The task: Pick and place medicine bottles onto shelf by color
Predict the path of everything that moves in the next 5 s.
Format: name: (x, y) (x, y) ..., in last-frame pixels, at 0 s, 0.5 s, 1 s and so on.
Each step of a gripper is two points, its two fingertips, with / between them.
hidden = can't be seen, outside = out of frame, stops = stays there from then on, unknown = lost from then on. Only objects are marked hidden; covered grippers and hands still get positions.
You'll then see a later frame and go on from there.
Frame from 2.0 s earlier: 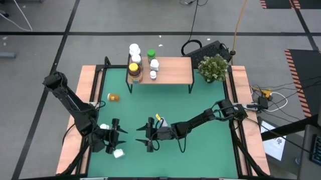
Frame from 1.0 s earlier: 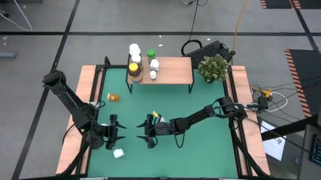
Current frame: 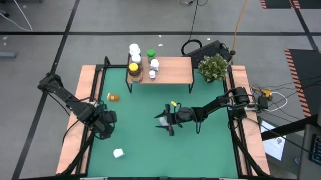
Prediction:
white bottle with large cap: hidden hidden hidden hidden hidden (164, 68) (165, 81) (167, 94) (169, 107) hidden hidden
robot's left gripper: (111, 119)/(112, 127) (105, 124)/(106, 131) (102, 126)/(103, 131) (117, 122)/(118, 128) (147, 101)/(147, 107) (159, 66)/(160, 71) (162, 74)/(163, 80) (162, 94)/(162, 100) (165, 100)/(165, 106) (168, 100)/(169, 110) (174, 108)/(174, 117)
robot's right gripper: (155, 127)/(154, 119) (156, 128)/(154, 120) (156, 129)/(154, 121) (161, 143)/(159, 135) (167, 132)/(167, 125) (178, 119)/(179, 112) (177, 119)/(178, 112) (172, 108)/(174, 98) (167, 110)/(167, 102) (171, 109)/(171, 104) (173, 117)/(173, 112)

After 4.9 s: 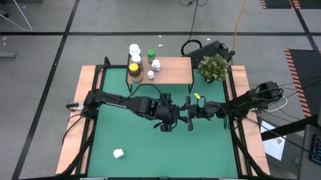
white bottle with large cap: hidden (177, 112) (172, 115) (171, 116) (172, 115) (170, 111) (170, 110) (169, 110) (169, 108) (169, 94) (169, 71)
robot's left gripper: (174, 107)/(175, 116) (166, 112)/(167, 120) (166, 114)/(166, 123) (169, 110)/(170, 121) (170, 113)/(170, 118) (167, 109)/(168, 115) (167, 109)/(168, 114) (167, 109)/(168, 114) (167, 109)/(168, 117) (160, 111)/(163, 122) (154, 113)/(157, 123)
robot's right gripper: (173, 116)/(173, 111) (174, 117)/(174, 111) (170, 120)/(169, 114) (169, 120)/(168, 114) (169, 121)/(168, 114) (173, 117)/(173, 106) (170, 114)/(170, 103) (170, 114)/(170, 107) (170, 114)/(169, 108) (168, 100)/(168, 94) (168, 68)/(170, 62)

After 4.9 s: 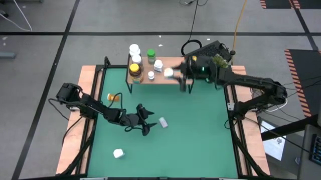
white bottle with large cap: (169, 73) (169, 60) (168, 58) stops
robot's right gripper: (168, 76)/(169, 70) (166, 59)/(168, 54) (167, 59)/(168, 55) (167, 59)/(168, 54) (167, 59)/(168, 53) (167, 60)/(168, 52) (168, 60)/(169, 51) (171, 82)/(171, 75) (167, 74)/(167, 73) (162, 68)/(162, 68) (157, 67)/(157, 67)

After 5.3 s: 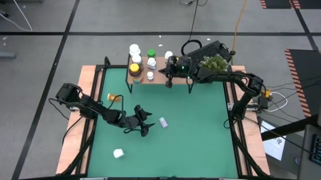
robot's left gripper: (152, 114)/(155, 124) (152, 113)/(155, 122) (152, 113)/(155, 122) (151, 112)/(155, 121) (148, 114)/(151, 124) (148, 115)/(151, 125) (148, 114)/(151, 124) (148, 114)/(151, 124) (149, 117)/(152, 127) (157, 115)/(159, 126) (163, 120)/(163, 127)
robot's right gripper: (158, 71)/(158, 71) (149, 86)/(149, 86) (150, 81)/(150, 81) (151, 80)/(151, 80) (158, 107)/(158, 105) (164, 133)/(164, 125) (161, 126)/(163, 118) (165, 124)/(166, 119) (161, 124)/(161, 119) stops

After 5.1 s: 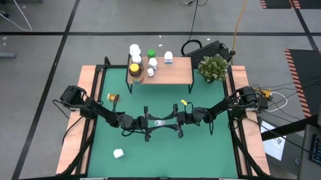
slim pale lilac bottle: (160, 123) (154, 125) (153, 126) (152, 127) (152, 127) (156, 123) (165, 90) (169, 67) stops
robot's left gripper: (163, 121)/(163, 127) (159, 122)/(159, 127) (157, 124)/(156, 129) (156, 125)/(156, 130) (156, 125)/(156, 131) (155, 123)/(155, 131) (154, 121)/(155, 132) (154, 119)/(156, 129) (154, 118)/(156, 128) stops
robot's right gripper: (162, 125)/(162, 120) (165, 128)/(164, 119) (155, 131)/(153, 122) (152, 131)/(151, 124) (152, 129)/(151, 125) (155, 128)/(154, 123) (160, 90)/(161, 85) (168, 64)/(170, 60) (166, 64)/(168, 61) (165, 65)/(169, 59) (158, 65)/(161, 58)

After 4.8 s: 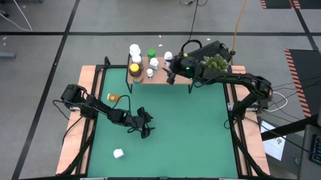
squat white square bottle: (119, 153) (119, 153) (119, 153) (119, 153) (119, 153) (119, 153) (119, 153) (117, 148) (114, 140) hidden hidden
robot's left gripper: (153, 118)/(155, 128) (154, 117)/(156, 127) (154, 117)/(156, 127) (149, 117)/(152, 127) (134, 129)/(135, 139) (132, 140)/(131, 154) (117, 153)/(122, 164) (113, 146)/(118, 157) (113, 139)/(121, 146) (115, 144)/(126, 147) (113, 145)/(123, 146)
robot's right gripper: (163, 68)/(166, 61) (158, 60)/(160, 56) (157, 63)/(159, 59) (157, 75)/(159, 70) (164, 107)/(164, 102) (172, 120)/(171, 115) (172, 118)/(172, 112) (171, 117)/(171, 112) (171, 117)/(171, 111) (170, 112)/(171, 107) (168, 107)/(169, 101)

